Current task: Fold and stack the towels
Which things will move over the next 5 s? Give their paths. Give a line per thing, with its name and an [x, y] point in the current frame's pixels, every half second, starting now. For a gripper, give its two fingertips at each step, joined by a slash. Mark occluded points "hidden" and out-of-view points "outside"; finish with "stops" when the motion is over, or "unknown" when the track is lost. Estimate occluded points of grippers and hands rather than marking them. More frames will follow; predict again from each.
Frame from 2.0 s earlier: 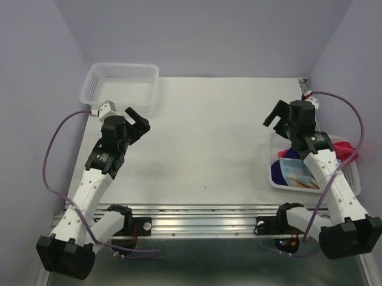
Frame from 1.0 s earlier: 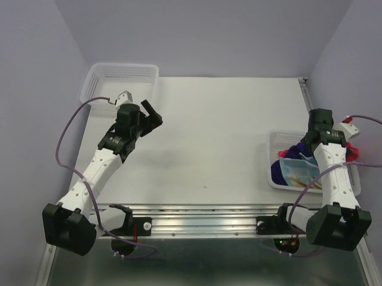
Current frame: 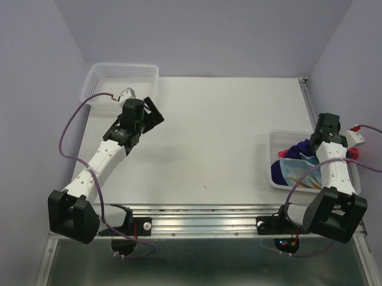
blue polka-dot towel: [309, 173] [310, 171] [285, 136] [222, 57] [202, 151] [204, 159] [204, 159] [204, 159] [203, 158] [200, 157] [199, 157]
robot's left gripper: [144, 125]/[161, 115] [137, 121]/[155, 111] [133, 120]/[151, 109] [127, 121]/[144, 109] [129, 136]/[145, 124] [173, 170]/[191, 165] [188, 193]/[205, 193] [193, 195]/[204, 195] [196, 194]/[196, 194] [184, 187]/[184, 187] [184, 187]/[184, 187]
robot's right gripper: [322, 153]/[331, 166] [330, 163]/[330, 163] [342, 98]/[342, 98] [216, 35]/[216, 35] [226, 133]/[233, 135] [232, 138]/[250, 143] [235, 153]/[255, 158] [237, 157]/[256, 162] [237, 160]/[256, 164] [231, 178]/[251, 178] [234, 182]/[245, 182]

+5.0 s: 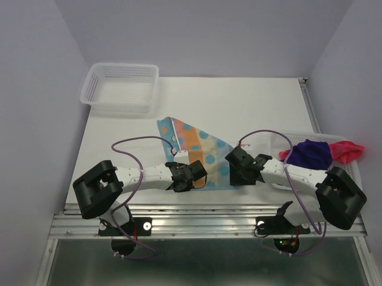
blue polka-dot towel: [199, 157] [199, 155] [193, 131] [216, 141] [209, 141] [204, 132] [203, 126] [204, 130] [204, 138] [204, 142] [204, 142]
robot's left gripper: [184, 187]/[184, 187] [184, 181]/[184, 181] [181, 117]/[181, 117] [180, 97]/[180, 97] [183, 108]/[183, 108] [172, 84]/[172, 84] [176, 84]/[176, 84] [173, 112]/[173, 112] [175, 140]/[175, 140] [173, 154]/[176, 153] [169, 127]/[183, 123]
robot's right gripper: [234, 182]/[245, 182] [236, 179]/[236, 179] [226, 114]/[226, 114] [235, 88]/[235, 88] [233, 98]/[233, 98] [230, 84]/[230, 84] [225, 82]/[225, 82] [229, 109]/[229, 109] [230, 144]/[230, 144] [227, 157]/[230, 158] [224, 124]/[234, 126]

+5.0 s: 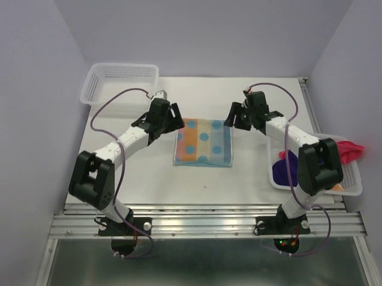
blue polka-dot towel: [204, 142] [204, 142] [203, 143] [203, 147] [202, 155] [202, 157] [202, 157] [203, 157] [200, 149] [180, 112] [156, 89]
robot's left gripper: [169, 127]/[183, 123] [172, 120]/[183, 118] [179, 121]/[179, 121] [177, 129]/[177, 129] [172, 153]/[172, 153] [167, 163]/[176, 160] [165, 158]/[182, 152] [176, 159]/[185, 157] [178, 144]/[178, 144] [161, 98]/[161, 98] [141, 69]/[141, 69]
robot's right gripper: [224, 124]/[234, 126] [227, 122]/[233, 123] [227, 122]/[227, 122] [230, 131]/[230, 131] [228, 152]/[228, 152] [229, 161]/[232, 161] [223, 155]/[238, 156] [224, 156]/[239, 156] [227, 154]/[243, 155] stops

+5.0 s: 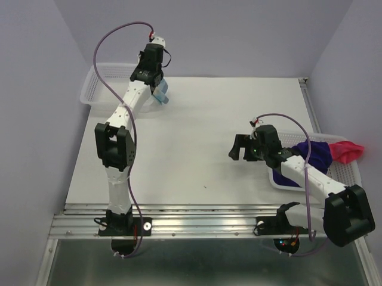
blue polka-dot towel: [156, 89] [147, 84] [138, 91] [125, 94] [121, 94] stops
purple towel: [301, 164] [301, 164] [301, 164] [301, 164] [301, 164] [301, 164] [301, 164] [302, 160] [305, 143] [295, 79] [226, 102]
robot's left gripper: [141, 69]/[141, 69] [121, 68]/[121, 68] [120, 81]/[120, 81] [110, 87]/[110, 87] [100, 86]/[118, 90] [124, 69]/[147, 67] [171, 133]/[191, 134] [164, 131]/[185, 130] [159, 131]/[180, 130] [155, 130]/[176, 128] [148, 136]/[168, 130]
robot's right gripper: [229, 154]/[245, 154] [229, 154]/[246, 155] [230, 156]/[247, 156] [229, 154]/[246, 155] [231, 142]/[249, 143] [277, 127]/[297, 137] [312, 140]/[329, 155] [314, 151]/[321, 158] [331, 124]/[331, 124] [311, 39]/[311, 39] [208, 74]/[208, 74]

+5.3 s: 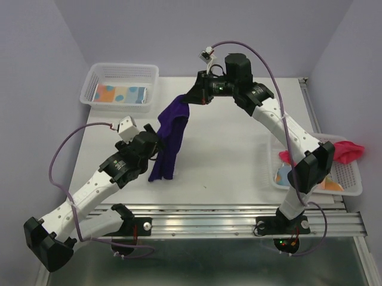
purple towel: [171, 136] [201, 138] [202, 141] [202, 141] [202, 141] [202, 145] [199, 150] [198, 153] [198, 153] [197, 152] [197, 148]
robot's left gripper: [139, 149]/[158, 138] [143, 151]/[161, 140] [165, 147]/[184, 142] [185, 148]/[201, 147] [198, 149]/[198, 149] [186, 162]/[186, 162] [176, 178]/[176, 178] [175, 180]/[175, 180] [174, 179]/[174, 179] [174, 178]/[174, 178] [171, 173]/[171, 173]
robot's right gripper: [181, 99]/[181, 99] [224, 157]/[228, 158] [222, 144]/[237, 143] [216, 124]/[232, 124] [223, 123]/[239, 125] [219, 128]/[233, 129] [198, 137]/[212, 132] [190, 127]/[201, 124] [189, 130]/[198, 127] [193, 129]/[193, 129] [196, 120]/[197, 120]

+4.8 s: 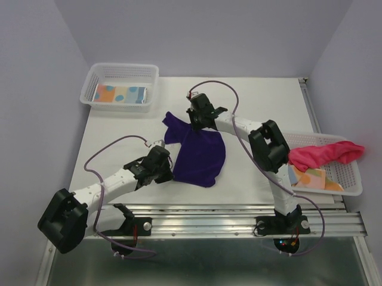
purple towel: [197, 151] [197, 145] [196, 146] [196, 146] [197, 141] [198, 134] [198, 136] [204, 158] [205, 162] [205, 161] [206, 154]
robot's left gripper: [173, 177]/[173, 177] [171, 161]/[171, 161] [170, 164]/[170, 164] [170, 165]/[170, 165] [170, 165]/[170, 165] [169, 141]/[169, 141] [158, 133]/[158, 133] [164, 168]/[164, 168] [165, 169]/[165, 169] [165, 169]/[165, 169] [159, 123]/[159, 123]
robot's right gripper: [193, 126]/[194, 126] [200, 114]/[201, 113] [206, 129]/[210, 128] [205, 130]/[210, 129] [207, 130]/[208, 129] [216, 111]/[217, 111] [227, 125]/[228, 125] [223, 171]/[233, 170] [220, 174]/[228, 172] [226, 173]/[226, 173] [233, 124]/[233, 124]

